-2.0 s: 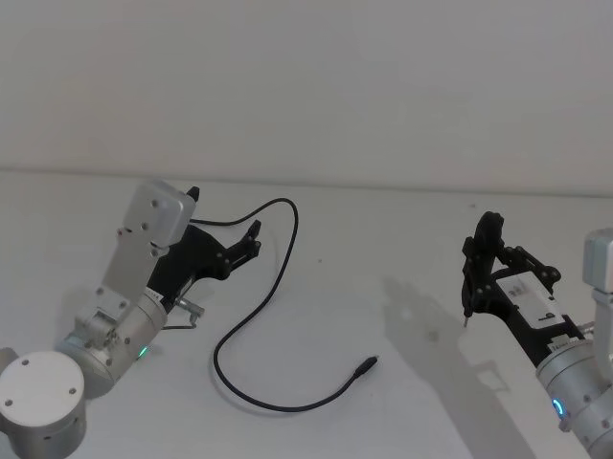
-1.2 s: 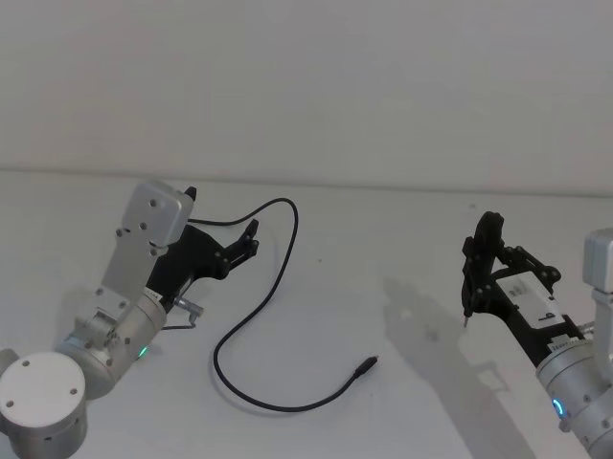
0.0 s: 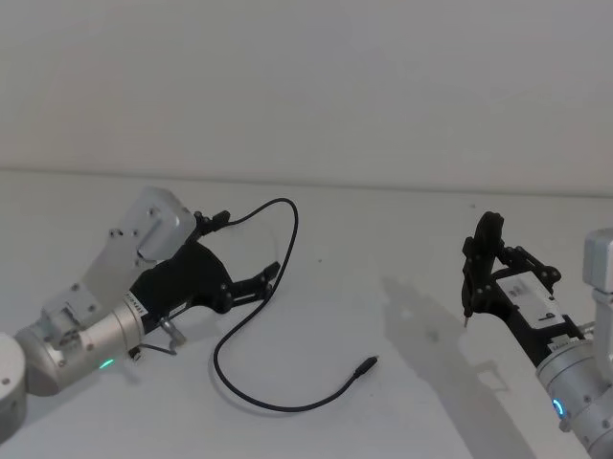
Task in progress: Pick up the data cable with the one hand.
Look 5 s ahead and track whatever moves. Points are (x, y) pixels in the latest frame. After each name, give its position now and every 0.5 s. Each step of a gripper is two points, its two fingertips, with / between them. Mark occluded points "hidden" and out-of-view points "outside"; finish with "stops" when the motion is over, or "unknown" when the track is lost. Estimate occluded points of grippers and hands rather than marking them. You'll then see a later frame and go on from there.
black data cable: (236, 301) (236, 301) (236, 301) (236, 301) (236, 301) (236, 301) (236, 301) (236, 301) (236, 301) (232, 296) (228, 290)
robot's left gripper: (227, 216)/(275, 266) (240, 250)/(273, 313) (251, 294)/(269, 368) (257, 316)/(274, 391) (266, 339)/(283, 414) (277, 350)/(293, 424) (285, 356)/(300, 429) (288, 352)/(304, 423) (285, 347)/(303, 416) (288, 357)/(300, 401) (290, 372)/(293, 385)

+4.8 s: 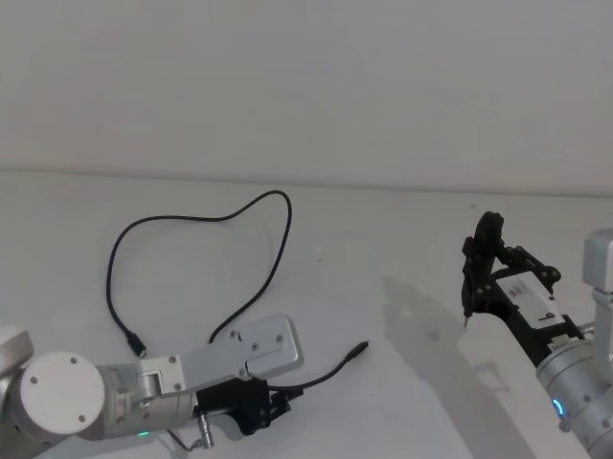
black data cable: (229, 292) (225, 288) (228, 278) (235, 265) (238, 258) (239, 255) stops
black electric screwdriver: (480, 261) (481, 257) (485, 223) (484, 177) (475, 153) (462, 143) (450, 132) stops
robot's left gripper: (290, 366)/(297, 391) (289, 376)/(290, 380) (300, 352)/(301, 357) (313, 314)/(314, 319) (317, 293)/(318, 298) (318, 288)/(319, 293) stops
robot's right gripper: (470, 238)/(488, 234) (471, 238)/(489, 234) (477, 204)/(496, 200) (480, 141)/(500, 137) (463, 128)/(481, 126) (447, 110)/(464, 108) (440, 99)/(458, 95) (436, 100)/(454, 97) (443, 96)/(461, 93) stops

